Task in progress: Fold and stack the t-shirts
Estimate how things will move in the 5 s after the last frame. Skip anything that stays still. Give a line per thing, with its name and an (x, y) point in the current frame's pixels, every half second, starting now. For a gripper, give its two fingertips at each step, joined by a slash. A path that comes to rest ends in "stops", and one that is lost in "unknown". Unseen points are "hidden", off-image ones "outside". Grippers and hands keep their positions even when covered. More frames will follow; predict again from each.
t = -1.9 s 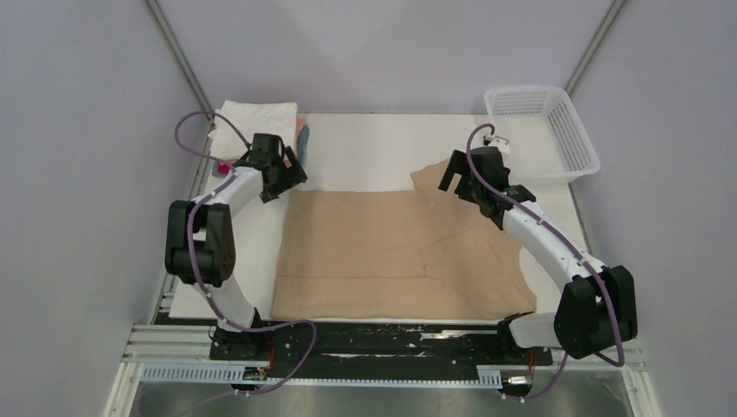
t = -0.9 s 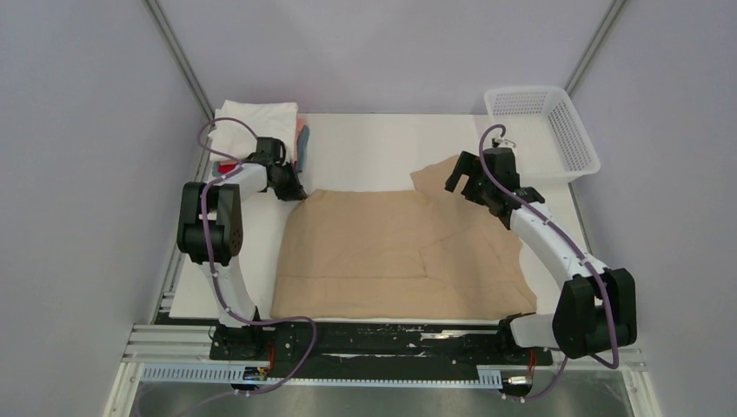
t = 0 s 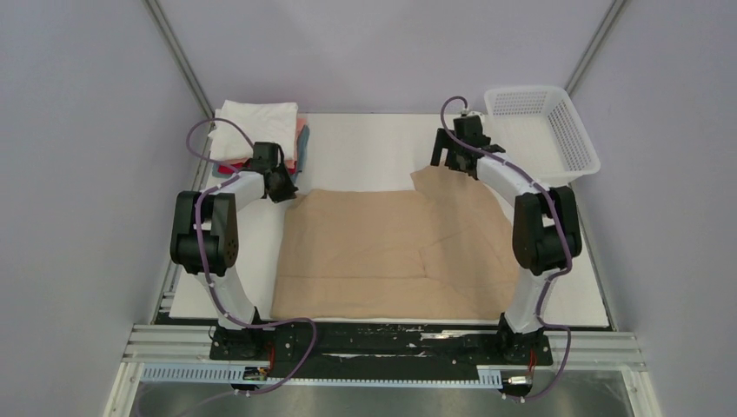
tan t-shirt: (403, 250) (403, 250) (403, 250) (403, 250) (402, 256) (402, 265) (402, 271) (402, 274) (402, 274) (402, 274) (399, 253)
robot's left gripper: (295, 196)/(295, 196) (293, 195)/(293, 195) (292, 193)/(292, 193) (293, 198)/(293, 198) (296, 215)/(296, 215) (289, 226)/(289, 226) (279, 231)/(279, 231) (279, 242)/(279, 242) (264, 265)/(286, 243) (295, 242)/(319, 226) (315, 252)/(340, 240)
robot's right gripper: (438, 160)/(469, 166) (437, 151)/(466, 155) (446, 154)/(462, 157) (454, 159)/(455, 159) (459, 182)/(460, 182) (474, 205)/(476, 205) (486, 224)/(488, 225) (491, 236)/(493, 237) (484, 266)/(491, 269) (457, 263)/(488, 281) (448, 236)/(475, 256)

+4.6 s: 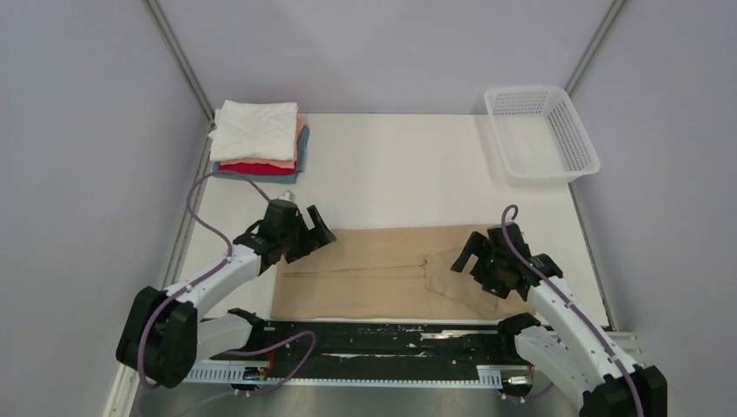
tan t-shirt: (402, 274) (397, 246) (388, 215) (388, 212) (388, 212) (388, 212) (388, 212) (388, 212) (387, 211) (388, 189) (388, 183)
robot's left gripper: (308, 250)/(334, 237) (318, 254)/(342, 241) (360, 265)/(385, 257) (377, 268)/(404, 267) (328, 278)/(357, 280) (331, 291)/(340, 291) (339, 288)/(339, 288) (339, 297)/(339, 297) (341, 281)/(341, 281) (348, 211)/(348, 211) (349, 191)/(349, 191)
robot's right gripper: (453, 268)/(483, 286) (443, 213)/(470, 231) (405, 142)/(428, 151) (384, 141)/(408, 146) (412, 193)/(444, 196) (417, 264)/(446, 265) (418, 305)/(438, 305) (424, 317)/(425, 317) (420, 285)/(421, 285) (424, 218)/(425, 218) (426, 199)/(428, 199)

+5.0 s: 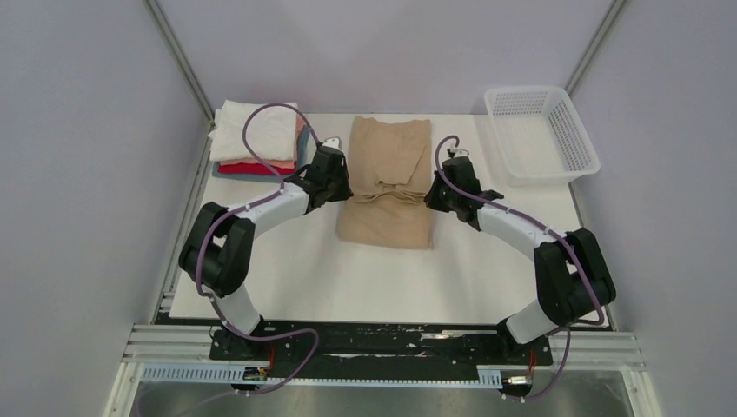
tan t-shirt: (388, 183) (388, 181) (388, 181) (388, 181) (389, 185) (387, 200) (377, 225) (374, 211) (374, 208) (374, 202) (374, 199)
robot's left gripper: (349, 191)/(349, 191) (343, 181)/(360, 179) (329, 194)/(356, 190) (332, 230)/(353, 223) (350, 232)/(350, 232) (347, 250)/(347, 250) (341, 260)/(341, 260) (332, 220)/(332, 220) (335, 194)/(335, 194) (341, 175)/(341, 175) (333, 170)/(353, 157)
robot's right gripper: (427, 198)/(428, 199) (427, 188)/(434, 190) (419, 199)/(445, 206) (419, 232)/(434, 240) (422, 239)/(427, 242) (422, 258)/(423, 259) (417, 274)/(418, 274) (413, 223)/(414, 223) (419, 204)/(419, 205) (418, 187)/(419, 187) (417, 163)/(427, 172)

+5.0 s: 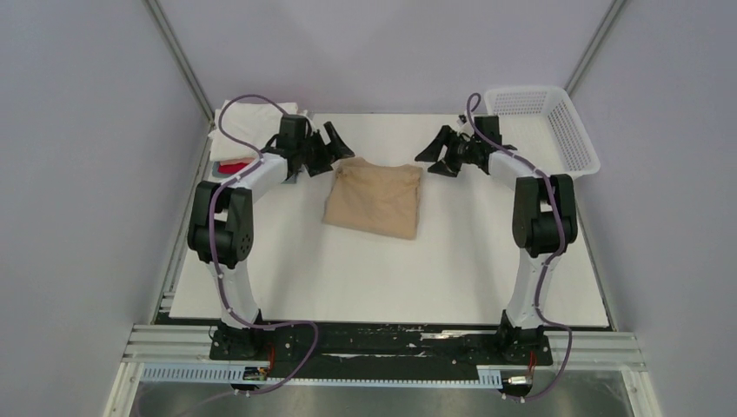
tan t-shirt: (374, 199) (374, 199) (374, 197) (375, 190) (371, 186) (371, 186) (370, 190) (369, 190) (374, 189) (371, 187) (341, 171)
robot's left gripper: (332, 167)/(353, 154) (344, 171)/(365, 162) (355, 167)/(375, 158) (349, 168)/(370, 157) (331, 160)/(354, 149) (345, 188)/(367, 178) (338, 204)/(361, 195) (311, 188)/(338, 179) (328, 194)/(346, 187) (341, 186)/(341, 186) (313, 155)/(313, 155)
robot's right gripper: (418, 158)/(430, 168) (389, 180)/(409, 187) (390, 171)/(409, 180) (396, 165)/(413, 175) (403, 160)/(422, 170) (380, 189)/(398, 195) (388, 198)/(406, 206) (410, 182)/(433, 187) (438, 186)/(466, 194) (445, 188)/(474, 197) (449, 189)/(478, 197)

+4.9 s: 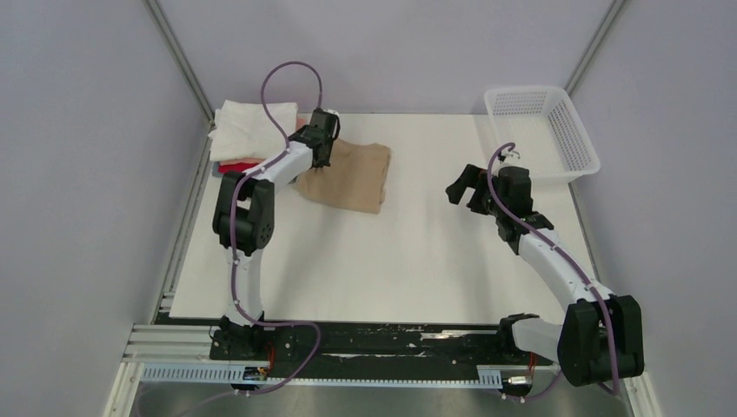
tan t-shirt: (346, 175) (315, 148) (296, 129) (295, 106) (286, 107) (269, 121) (261, 123) (257, 127) stops
robot's left gripper: (315, 160)/(315, 160) (291, 121)/(291, 121) (281, 99)/(281, 99) (276, 74)/(276, 74) (258, 79)/(258, 79) (238, 98)/(238, 98) (226, 110)/(227, 110) (199, 127)/(221, 122) (195, 131)/(221, 116) (215, 104)/(245, 88) (277, 222)/(305, 211)
robot's right gripper: (448, 189)/(478, 197) (449, 190)/(478, 199) (450, 190)/(479, 200) (451, 190)/(480, 200) (452, 190)/(481, 200) (453, 191)/(482, 201) (453, 193)/(482, 203) (452, 196)/(481, 207) (454, 193)/(483, 203) (466, 190)/(496, 202) (471, 209)/(498, 224)

